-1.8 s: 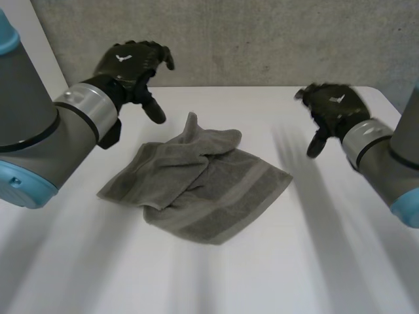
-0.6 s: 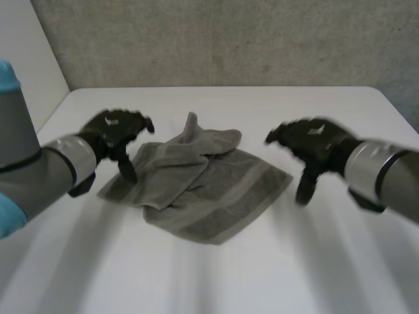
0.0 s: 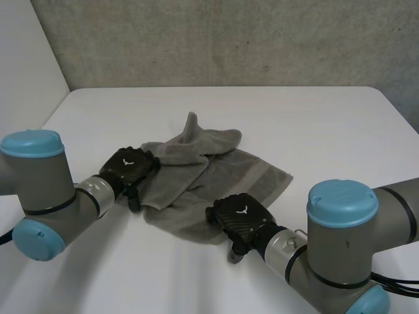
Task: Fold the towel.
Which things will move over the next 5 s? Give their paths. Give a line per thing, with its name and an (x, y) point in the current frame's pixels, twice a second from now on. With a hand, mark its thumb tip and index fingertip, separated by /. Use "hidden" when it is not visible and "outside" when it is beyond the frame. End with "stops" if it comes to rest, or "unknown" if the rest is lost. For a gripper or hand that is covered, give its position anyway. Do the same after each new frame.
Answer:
gray towel: (198, 180) (197, 176) (199, 173) (220, 181) (227, 184) (226, 183) (224, 181) (222, 180) (221, 180) (226, 161) (226, 146)
left robot hand: (135, 209)/(157, 166) (139, 199)/(155, 169) (142, 190)/(154, 171) (146, 196)/(160, 176) (150, 216)/(169, 182) (151, 229)/(172, 186) (155, 224)/(172, 191) (158, 219)/(172, 196) (160, 220)/(173, 200) (136, 173)/(147, 155) (120, 116)/(129, 102)
right robot hand: (234, 259)/(210, 219) (244, 227)/(229, 200) (266, 193)/(260, 177) (335, 177)/(326, 146) (332, 212)/(314, 168) (315, 231)/(297, 195) (316, 220)/(303, 193) (316, 209)/(308, 191) (316, 206)/(309, 191) (326, 160)/(319, 145) (315, 109)/(305, 96)

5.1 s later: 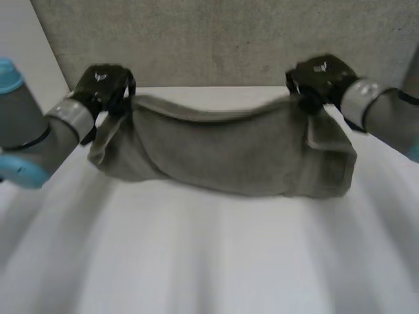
gray towel: (224, 148) (208, 13) (220, 153) (219, 155) (219, 155) (219, 154) (219, 158) (219, 160) (220, 143) (220, 149) (220, 165)
left robot hand: (122, 109)/(132, 97) outside (123, 179)/(134, 164) (126, 196)/(138, 176) (117, 198)/(128, 176) (111, 192)/(120, 174) (99, 183)/(107, 167) (93, 178)/(101, 162) (76, 143)/(84, 126) (62, 129)/(73, 113) (87, 135)/(98, 122)
right robot hand: (304, 105)/(293, 93) outside (289, 186)/(276, 174) (304, 182)/(294, 168) (304, 184)/(296, 170) (304, 186)/(296, 172) (312, 205)/(301, 193) (319, 222)/(309, 209) (349, 164)/(340, 152) (375, 135)/(365, 125) (358, 134)/(348, 124)

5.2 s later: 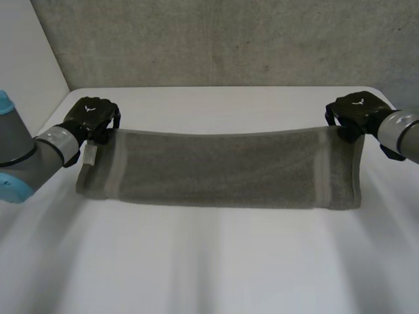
gray towel: (221, 169) (220, 174) (222, 174) (225, 174) (244, 174) (262, 176) (215, 180) (216, 179) (217, 178) (220, 180) (221, 182)
left robot hand: (105, 137)/(116, 127) (108, 138)/(121, 101) (110, 157)/(122, 116) (113, 179)/(123, 140) (118, 189)/(124, 149) (117, 181)/(121, 136) (111, 183)/(124, 136) (131, 193)/(145, 147) (152, 203)/(167, 158) (152, 182)/(166, 132) (149, 168)/(160, 116)
right robot hand: (341, 133)/(331, 123) (338, 142)/(323, 102) (344, 160)/(331, 126) (352, 181)/(343, 161) (377, 176)/(370, 162) (359, 134)/(348, 117) (179, 177)/(155, 150) (226, 186)/(209, 166) (272, 195)/(263, 182) (286, 173)/(278, 162) (290, 177)/(280, 161)

